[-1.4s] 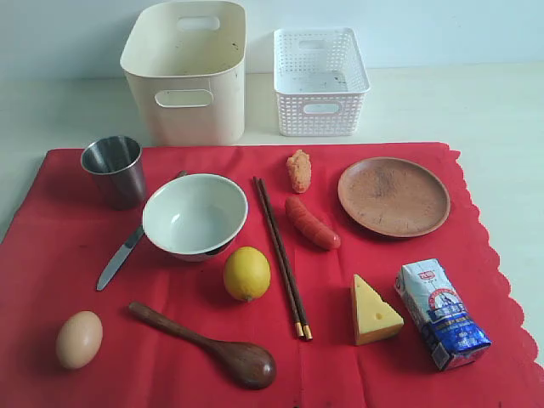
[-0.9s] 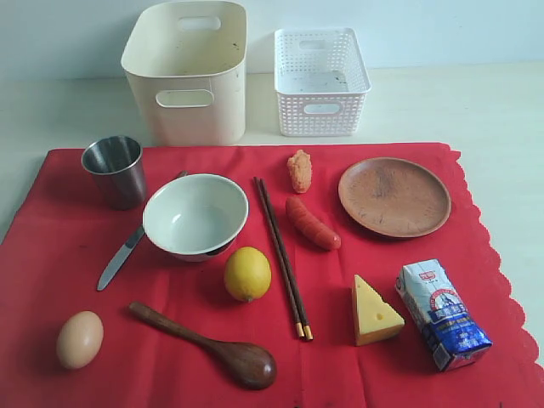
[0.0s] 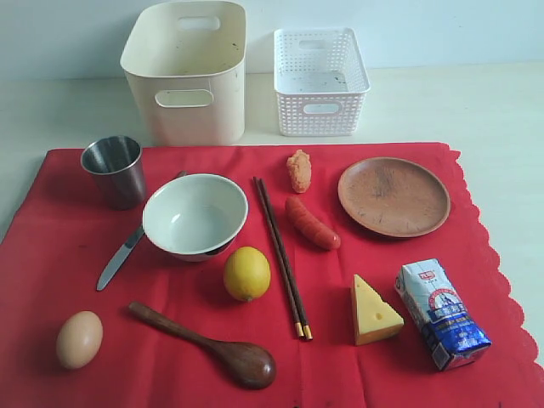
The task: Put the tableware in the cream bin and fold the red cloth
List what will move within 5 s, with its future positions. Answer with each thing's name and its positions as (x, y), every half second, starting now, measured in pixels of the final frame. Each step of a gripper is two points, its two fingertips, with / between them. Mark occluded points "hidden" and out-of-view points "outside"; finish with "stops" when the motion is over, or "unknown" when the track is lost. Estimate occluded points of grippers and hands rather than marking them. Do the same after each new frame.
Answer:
orange fried chicken piece: (299, 171) (299, 171) (299, 171) (299, 171) (299, 171) (299, 171) (299, 171) (300, 171) (302, 172) (305, 167) (316, 146)
black robot gripper: outside outside outside outside outside (300, 172)/(303, 183) (281, 173)/(296, 183) (256, 175)/(288, 185) (258, 180)/(296, 186) (259, 176)/(298, 181) (268, 149)/(309, 152)

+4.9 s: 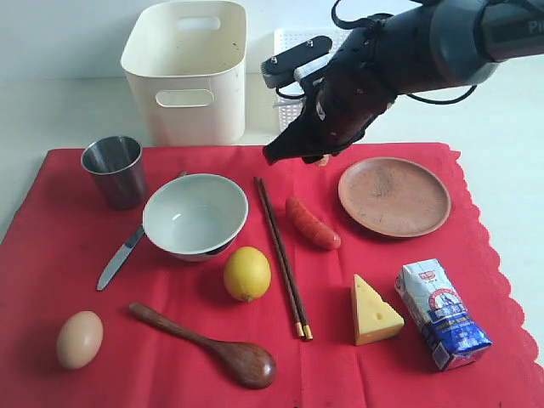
orange fried chicken piece: (316, 146) hidden hidden hidden hidden (310, 107) (310, 107) (310, 107) (310, 107) hidden hidden
black robot gripper: (267, 157)/(308, 160) (274, 117)/(314, 122) (281, 76)/(320, 85) (287, 47)/(323, 58) (283, 59)/(312, 70) (279, 72)/(301, 83) (295, 44)/(320, 55) (298, 35)/(337, 45) (278, 118)/(329, 122) (277, 201)/(326, 201) (269, 218)/(312, 225)

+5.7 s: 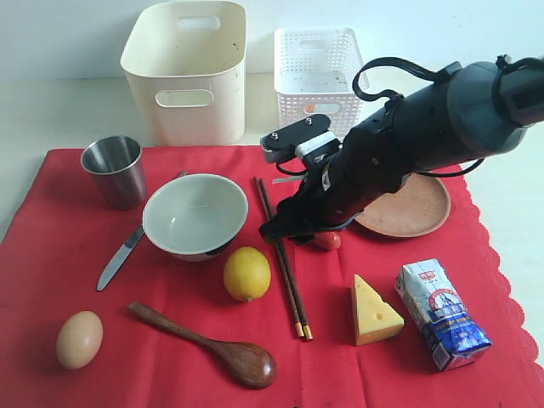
red sausage: (311, 224) (311, 224) (311, 225) (314, 224) (309, 148) (308, 79) (318, 44) (338, 48) (313, 94) (308, 96) (308, 96)
black robot gripper: (262, 233)/(299, 241) (263, 234)/(304, 239) (265, 234)/(312, 236) (266, 231)/(314, 235) (268, 166)/(313, 166) (274, 105)/(312, 103) (285, 70)/(317, 71) (298, 63)/(333, 73) (294, 68)/(318, 78) (300, 16)/(326, 37) (346, 74)/(363, 103)

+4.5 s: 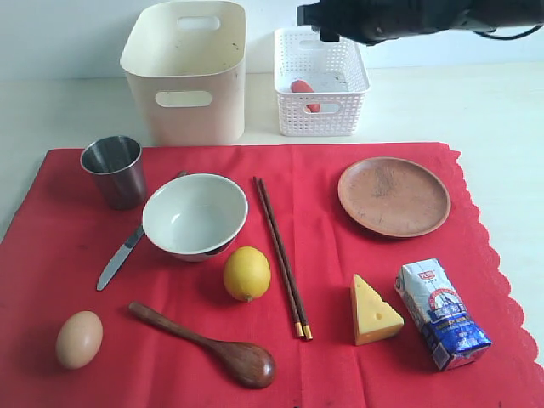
blue and white milk carton: (442, 314) (442, 314) (442, 314) (442, 314) (442, 314) (439, 314) (447, 314) (444, 276) (429, 190) (403, 124) (363, 54)
yellow cheese wedge: (373, 314) (373, 314) (373, 314) (373, 314) (373, 314) (372, 308) (363, 309) stops
black robot gripper: (300, 16)/(326, 37) (346, 74)/(363, 103) (392, 131)/(401, 169) (405, 257)/(442, 270) (407, 294)/(449, 302) (399, 301)/(442, 312) (398, 308)/(448, 319) (393, 268)/(444, 280) (384, 186)/(432, 200) (364, 129)/(408, 140) (326, 69)/(361, 76)

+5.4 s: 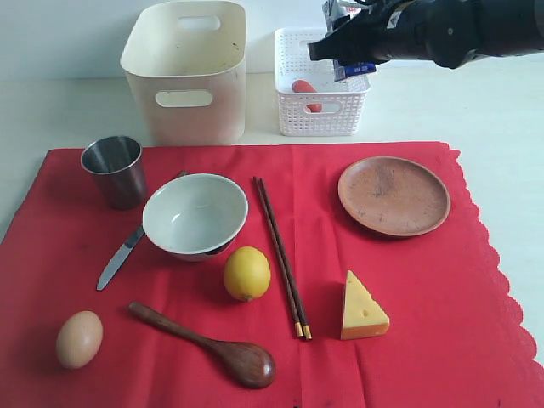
blue and white milk carton: (348, 40) (338, 47) (329, 54) (327, 65) (330, 79) (332, 84) stops
black robot gripper: (310, 52)/(345, 59) (302, 59)/(335, 66) (293, 66)/(325, 72) (290, 67)/(318, 74) (289, 63)/(312, 71) (308, 31)/(327, 37) (302, 18)/(326, 17) (238, 62)/(284, 53) (178, 128)/(223, 119) (230, 242)/(270, 249) (222, 286)/(255, 292)

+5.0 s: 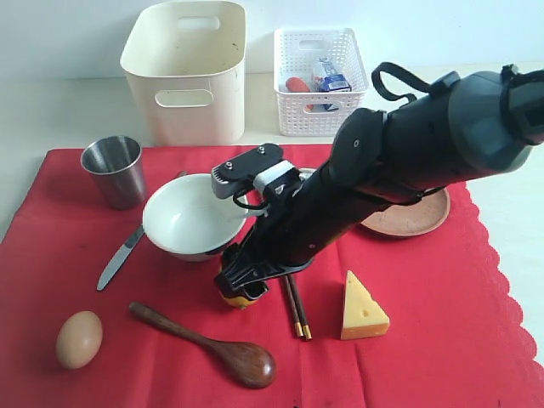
yellow lemon: (242, 280) (238, 275) hidden hidden hidden (370, 62) (365, 51) hidden (333, 59) (330, 59) (315, 87)
black robot gripper: (222, 286)/(255, 292) (213, 303)/(253, 301) (263, 224)/(301, 225) (312, 144)/(349, 149) (325, 102)/(360, 109) (328, 69)/(362, 76) (328, 57)/(360, 65) (314, 61)/(346, 67) (299, 79)/(328, 84) (296, 78)/(325, 84) (295, 77)/(317, 86)

